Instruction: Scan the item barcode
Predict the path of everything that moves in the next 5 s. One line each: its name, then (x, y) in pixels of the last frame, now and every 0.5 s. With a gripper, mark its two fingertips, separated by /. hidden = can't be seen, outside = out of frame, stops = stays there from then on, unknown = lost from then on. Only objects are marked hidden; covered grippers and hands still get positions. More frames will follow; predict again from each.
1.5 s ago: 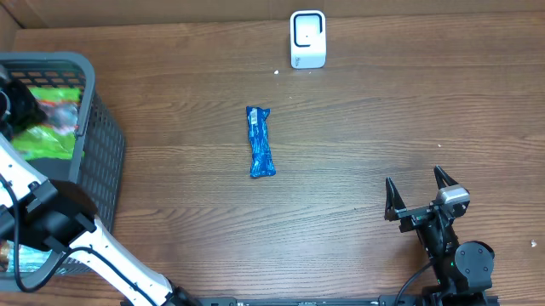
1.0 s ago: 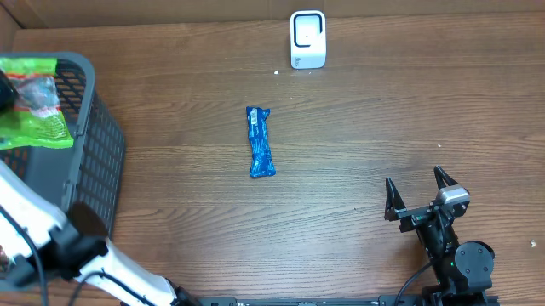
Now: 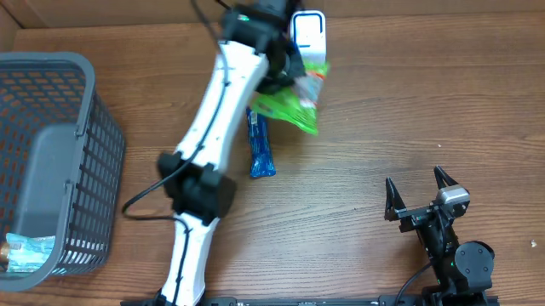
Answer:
green snack bag: (291, 94) (296, 119) (301, 143) stops
robot's left gripper: (288, 84)/(288, 84) (295, 118)/(295, 118) (287, 135)/(310, 125) (281, 89)/(310, 79) (140, 54)/(176, 36) (9, 174)/(31, 138) (6, 241)/(18, 207) (27, 261)/(39, 228) (26, 277)/(44, 232) (35, 281)/(51, 238) (48, 261)/(48, 259)

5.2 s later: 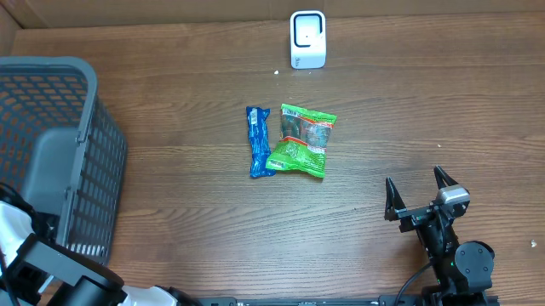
light teal packet: hidden hidden (27, 131) (56, 58) (201, 117) (220, 144) (227, 146) stops
white tube with gold cap: (48, 248) (58, 205) (66, 171) stops
robot's left gripper: (48, 258)/(49, 255) (16, 183)/(17, 181) (16, 143)/(18, 141) (88, 74)/(90, 73) (210, 123)/(212, 122) (213, 146)/(226, 146) (207, 106)/(227, 105) (48, 81)/(79, 60) (13, 173)/(31, 146) (41, 187)/(56, 159) (61, 190)/(79, 157)

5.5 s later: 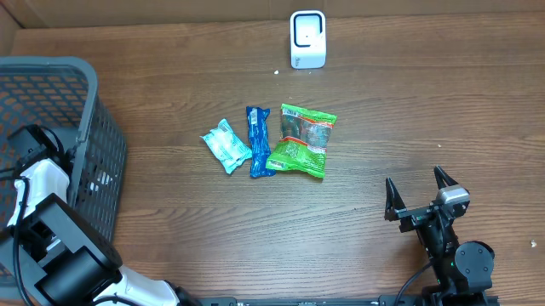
light teal packet: (227, 146) (227, 146) (227, 146) (227, 146) (227, 146) (227, 147) (229, 148) (235, 151) (240, 154) stops
white tube with gold cap: (68, 173) (67, 173) (103, 154) (164, 123) (221, 110) (204, 126) (205, 142) stops
robot's left gripper: (73, 193)/(89, 166) (80, 182)/(80, 181) (23, 142)/(23, 141) (95, 97)/(96, 96) (222, 126)/(222, 126) (203, 142)/(204, 142) (208, 156)/(209, 156) (200, 158)/(219, 160) (177, 124)/(220, 129) (137, 83)/(195, 83) (20, 133)/(81, 105)
robot's right gripper: (388, 178)/(433, 168) (388, 178)/(433, 168) (388, 178)/(433, 168) (388, 178)/(433, 168) (388, 178)/(433, 168) (388, 178)/(433, 168) (388, 178)/(433, 168) (388, 178)/(433, 168) (388, 178)/(433, 168) (388, 178)/(433, 168) (374, 188)/(411, 172)

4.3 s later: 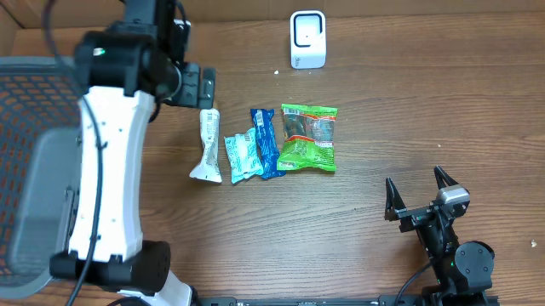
robot's left gripper: (156, 90)/(208, 92) (57, 115)/(119, 96) (16, 135)/(77, 106) stops
robot's right gripper: (388, 178)/(433, 168) (385, 180)/(427, 169) (366, 198)/(398, 180) (359, 146)/(393, 139) (353, 113)/(388, 111) (355, 116)/(391, 117) (353, 120)/(386, 127) (351, 116)/(383, 124) (351, 106)/(382, 115) (344, 103)/(371, 115) (313, 122)/(337, 132)

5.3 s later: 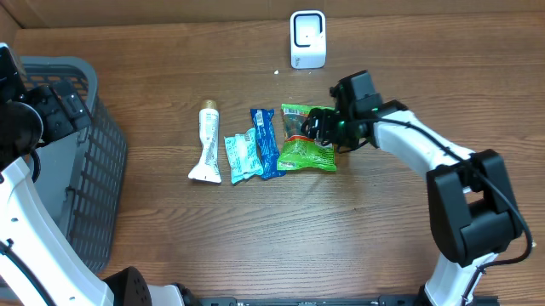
green snack bag: (307, 138) (313, 136) (324, 135) (334, 134) (340, 134) (342, 136) (350, 137) (356, 134) stops
robot's right gripper: (302, 131)/(330, 136) (313, 139)/(329, 143) (327, 127)/(362, 133) (334, 130)/(369, 137) (336, 131)/(361, 138) (344, 137)/(345, 138) (355, 134)/(355, 134) (361, 127)/(361, 127) (359, 129)/(393, 135) (350, 138)/(381, 155) (351, 136)/(386, 132)

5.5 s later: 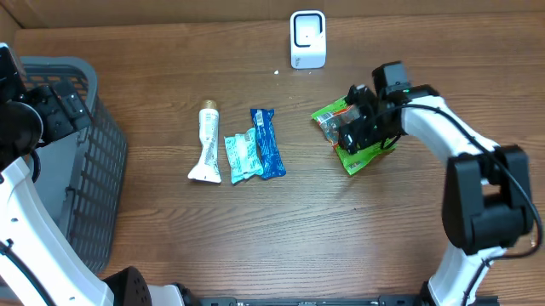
green snack bag: (354, 133) (351, 133) (351, 130) (348, 118) (328, 103) (320, 92) (322, 76) (316, 96) (332, 103) (345, 116) (347, 116)
robot's right gripper: (342, 146)/(372, 130) (346, 146)/(368, 136) (352, 143)/(353, 143) (356, 122)/(358, 122) (327, 113)/(328, 112) (326, 100)/(327, 99) (323, 86)/(324, 85) (322, 107)/(323, 106) (338, 116)/(339, 116) (327, 124)/(362, 113) (379, 82)/(410, 86)

